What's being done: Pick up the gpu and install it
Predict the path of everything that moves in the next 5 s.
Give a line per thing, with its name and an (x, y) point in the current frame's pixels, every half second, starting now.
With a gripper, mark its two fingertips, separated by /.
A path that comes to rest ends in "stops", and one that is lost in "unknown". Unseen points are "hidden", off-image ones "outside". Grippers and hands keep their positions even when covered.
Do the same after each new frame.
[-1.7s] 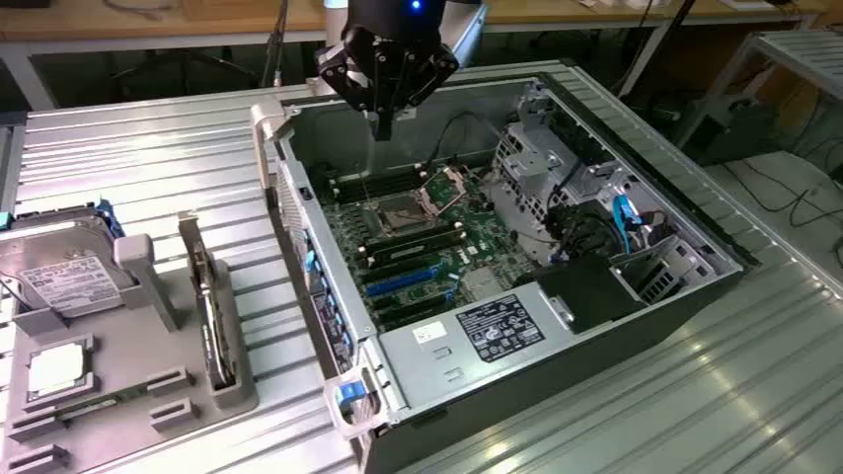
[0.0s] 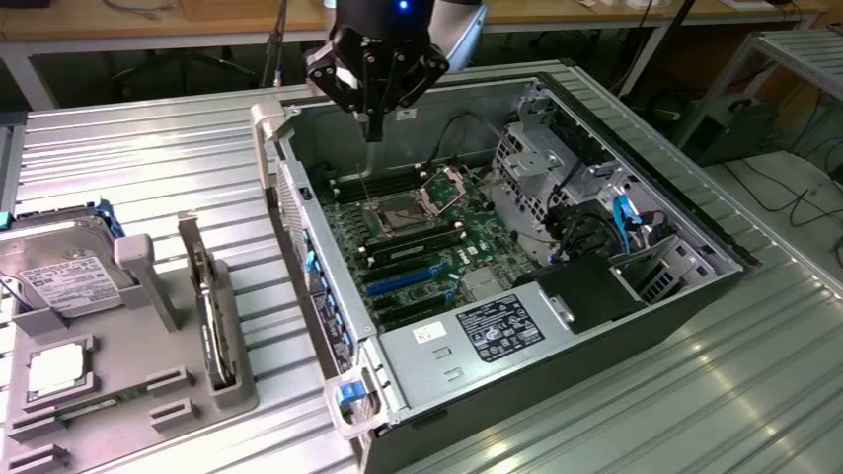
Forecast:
gripper: (372, 134)/(372, 134) (368, 135)/(368, 135) (364, 135)/(364, 135) (360, 136)/(360, 136) (357, 136)/(357, 137) (355, 137)/(354, 137) (351, 137)/(351, 138) (340, 140)/(339, 140) (330, 142)/(329, 142) (324, 143)/(323, 143) (318, 144)/(317, 144)

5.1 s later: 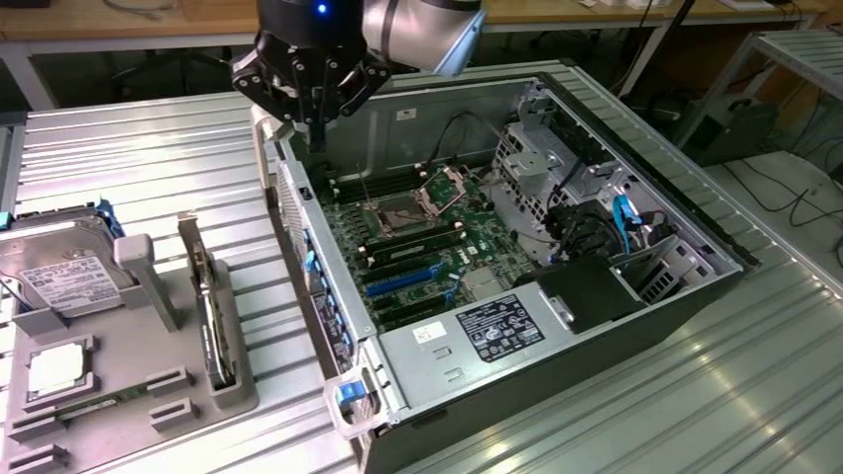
gripper: (317, 144)/(316, 145) (311, 146)/(310, 146) (304, 147)/(304, 147) (298, 148)/(297, 148) (292, 150)/(291, 150) (285, 151)/(284, 151) (278, 152)/(278, 153) (271, 154)/(271, 154) (264, 155)/(263, 156) (255, 157)/(255, 157) (248, 159)/(247, 159)

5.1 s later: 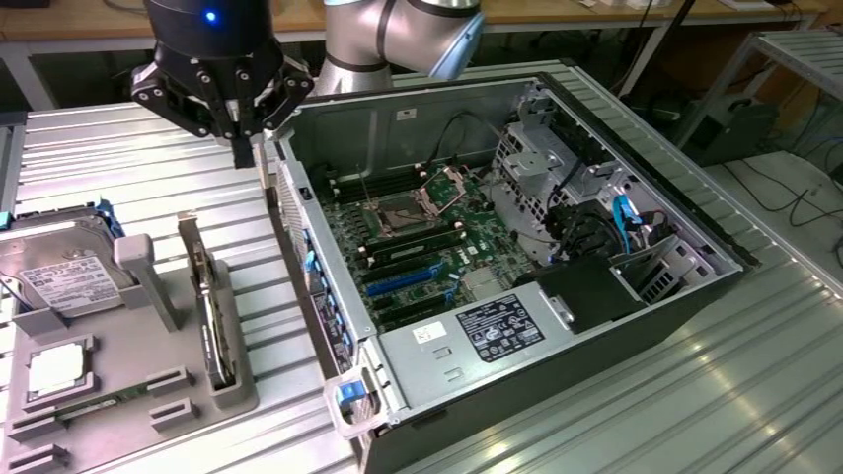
gripper: (247, 159)/(246, 159) (239, 161)/(239, 161) (232, 163)/(231, 163) (223, 164)/(223, 165) (212, 167)/(211, 167) (204, 169)/(203, 169) (194, 171)/(193, 171) (184, 173)/(183, 173) (175, 175)/(174, 175) (163, 178)/(163, 178) (154, 180)/(153, 180)

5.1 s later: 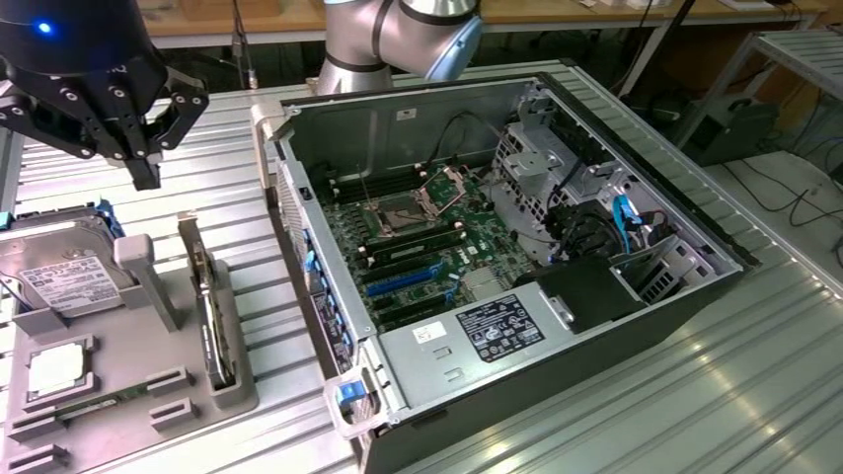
gripper: (152, 180)/(151, 180) (150, 181)/(149, 181) (150, 181)/(149, 181) (150, 181)/(149, 181) (168, 178)/(130, 183) (181, 174)/(114, 183) (188, 172)/(104, 183) (187, 179)/(102, 192) (186, 188)/(99, 201) (187, 193)/(100, 208) (189, 194)/(103, 211)

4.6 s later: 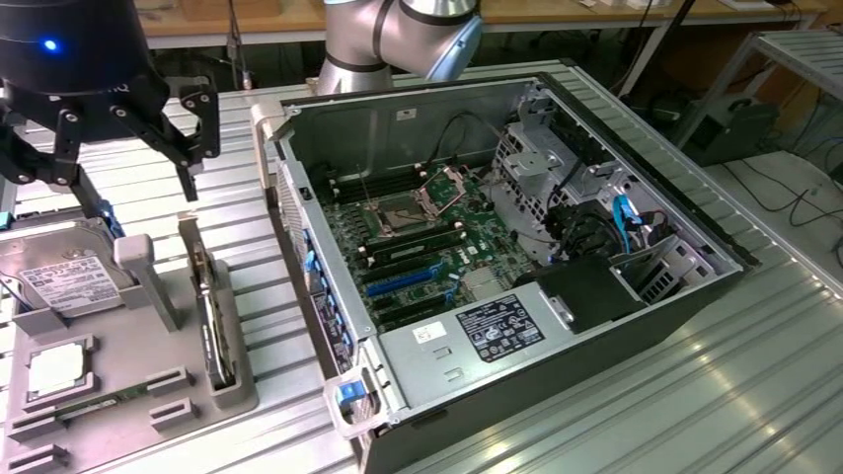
gripper: (187, 193)/(100, 208) (190, 194)/(104, 211) (193, 204)/(109, 222) (196, 210)/(112, 228) (199, 221)/(115, 240) (202, 229)/(120, 248) (206, 236)/(125, 255) (209, 243)/(130, 262) (212, 247)/(133, 266) (215, 258)/(137, 279) (218, 265)/(141, 286)

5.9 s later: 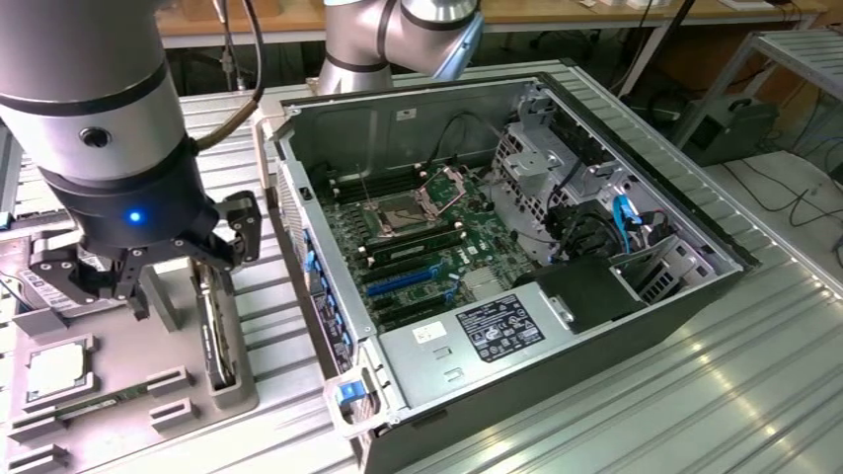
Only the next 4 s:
gripper: (226, 287)/(149, 309) (228, 295)/(152, 317) (230, 300)/(154, 322) (231, 304)/(157, 327) (233, 310)/(159, 332) (234, 310)/(161, 333) (231, 300)/(160, 321) stops

